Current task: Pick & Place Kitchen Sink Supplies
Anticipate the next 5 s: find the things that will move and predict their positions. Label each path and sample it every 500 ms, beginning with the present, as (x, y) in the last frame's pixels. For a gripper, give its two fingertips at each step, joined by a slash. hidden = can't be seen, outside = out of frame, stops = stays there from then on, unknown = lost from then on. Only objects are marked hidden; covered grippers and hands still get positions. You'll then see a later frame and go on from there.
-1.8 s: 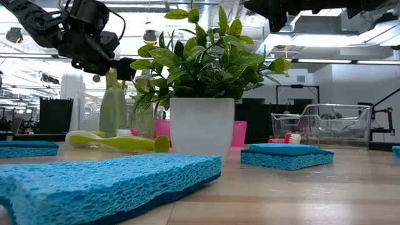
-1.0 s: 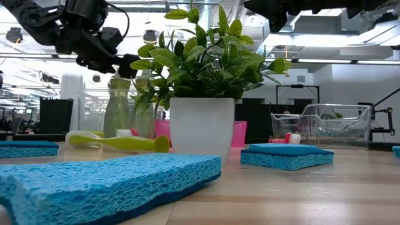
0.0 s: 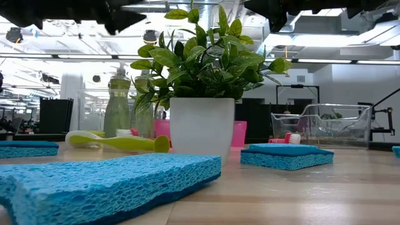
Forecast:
robot's left gripper: (147, 15)/outside outside outside (148, 36)/(142, 16) stops
robot's right gripper: outside outside outside/(259, 10) (279, 34)/(272, 43) (277, 56)/(272, 63) (269, 93)/(265, 94) (302, 105)/(302, 108) (363, 114)/(359, 115) outside outside outside/(398, 147)

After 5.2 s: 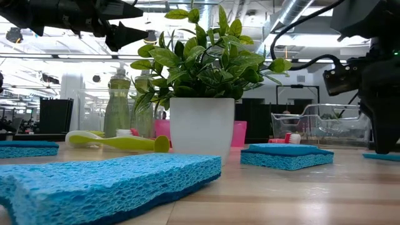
blue dish brush: (389, 157) (390, 157) (391, 156) (385, 149) (359, 123) (319, 89) (279, 55) (272, 52) (263, 63) (234, 86) (220, 99)
robot's right gripper: (395, 142)/(391, 145) (398, 143)/(392, 145) outside (396, 153)/(395, 153) (317, 100)/(317, 100) (277, 51)/(277, 51) (253, 7)/(253, 7) (247, 7)/(247, 7) (245, 28)/(245, 28) (209, 52)/(209, 51) (205, 58)/(205, 58)

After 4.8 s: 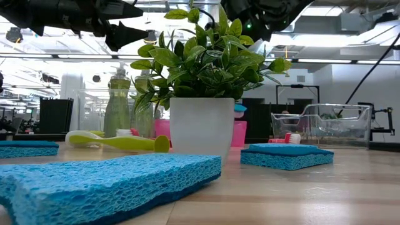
blue dish brush: (220, 99) hidden (168, 121) stops
robot's right gripper: (205, 59)/(205, 59) (204, 58)/(205, 58) (208, 68)/(212, 66) (252, 74)/(254, 71) (287, 104)/(285, 102) (290, 129)/(285, 125) (287, 134)/(281, 130) (285, 133)/(280, 129) (286, 133)/(281, 129) (287, 134)/(283, 130) (284, 132)/(284, 132)

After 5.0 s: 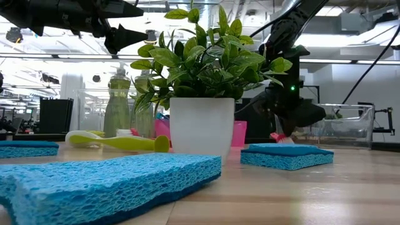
red dish brush: (282, 137) (273, 135) (253, 111) hidden hidden hidden hidden hidden hidden hidden hidden
robot's left gripper: (148, 37)/(143, 15) (148, 37)/(143, 15) (148, 37)/(143, 15) (148, 37)/(143, 15) (148, 36)/(143, 15) (148, 36)/(143, 15) (148, 37)/(143, 15) (143, 54)/(142, 39) (139, 47)/(138, 33) (128, 56)/(121, 48) (109, 102)/(103, 103)
robot's right gripper: (284, 132)/(284, 132) (275, 125)/(275, 125) (259, 99)/(259, 99) (236, 83)/(236, 83) (232, 82)/(232, 82) (233, 83)/(231, 81) (230, 78)/(228, 75) (247, 79)/(247, 77) (266, 82)/(267, 81) (268, 93)/(269, 91) (269, 92)/(270, 90)

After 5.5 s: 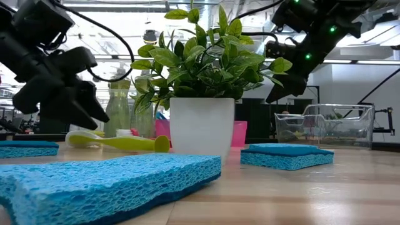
lime green and white scrub brush: (116, 141) (116, 141) (116, 141) (110, 141) (102, 140) (104, 137) (109, 124) (97, 136) (94, 136) (96, 136) (99, 135)
robot's left gripper: (108, 121)/(96, 128) (108, 136)/(92, 147) (111, 140)/(101, 148) (108, 143)/(103, 146) (106, 144)/(103, 146) (110, 140)/(107, 141) (124, 124)/(122, 125) (133, 72)/(133, 72) (126, 79)/(123, 77) (115, 139)/(106, 138) (111, 153)/(104, 154)

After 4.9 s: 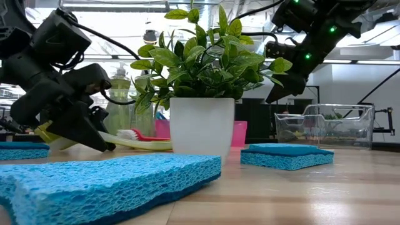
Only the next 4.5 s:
lime green and white scrub brush: (98, 137) (103, 129) (115, 101) (126, 124) (109, 136) (109, 136) (109, 136) (111, 136) (112, 137) (114, 138)
robot's left gripper: (111, 154)/(103, 155) (114, 140)/(110, 139) (131, 106)/(129, 105) (138, 73)/(138, 71) (138, 70)/(138, 70) (138, 98)/(138, 96) (140, 104)/(140, 102) (141, 93)/(141, 89) (135, 102)/(132, 98) (126, 143)/(123, 142)
robot's right gripper: (268, 92)/(270, 91) (268, 92)/(269, 91) (268, 92)/(269, 91) (268, 92)/(269, 90) (268, 92)/(269, 90) (254, 76)/(255, 75) (255, 78)/(256, 76) stops

